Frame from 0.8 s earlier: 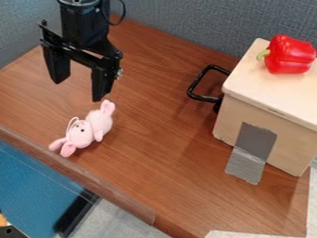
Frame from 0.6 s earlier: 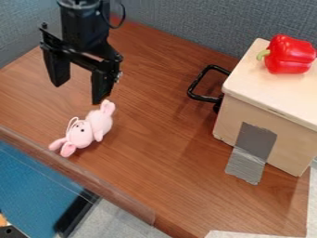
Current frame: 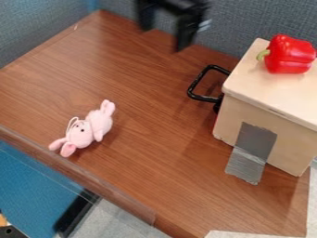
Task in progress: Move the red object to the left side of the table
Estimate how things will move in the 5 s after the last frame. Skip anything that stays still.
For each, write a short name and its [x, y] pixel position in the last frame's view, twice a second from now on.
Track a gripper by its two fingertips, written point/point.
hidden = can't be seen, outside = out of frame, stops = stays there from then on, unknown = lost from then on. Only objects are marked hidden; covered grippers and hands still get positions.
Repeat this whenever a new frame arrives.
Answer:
red bell pepper: [289, 54] [289, 54] [290, 55] [301, 57] [306, 60] [305, 60] [303, 59] [269, 55] [213, 48] [156, 42] [148, 49]
black robot gripper: [147, 29]/[180, 50] [230, 7]/[258, 30] [257, 32]/[283, 56] [273, 48]/[298, 73] [273, 54]/[293, 76] [266, 65]/[277, 77] [261, 73]/[265, 77] [229, 69]/[235, 74] [179, 64]/[184, 68] [128, 58]/[134, 61] [123, 65]/[129, 67]

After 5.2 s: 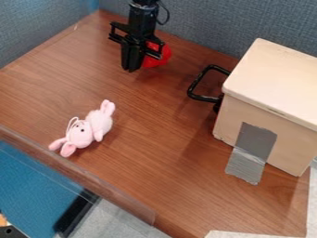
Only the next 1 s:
red bell pepper: [150, 54] [150, 59] [142, 64]
black robot gripper: [125, 69]/[131, 71] [126, 73]/[133, 76] [120, 60]/[143, 73]

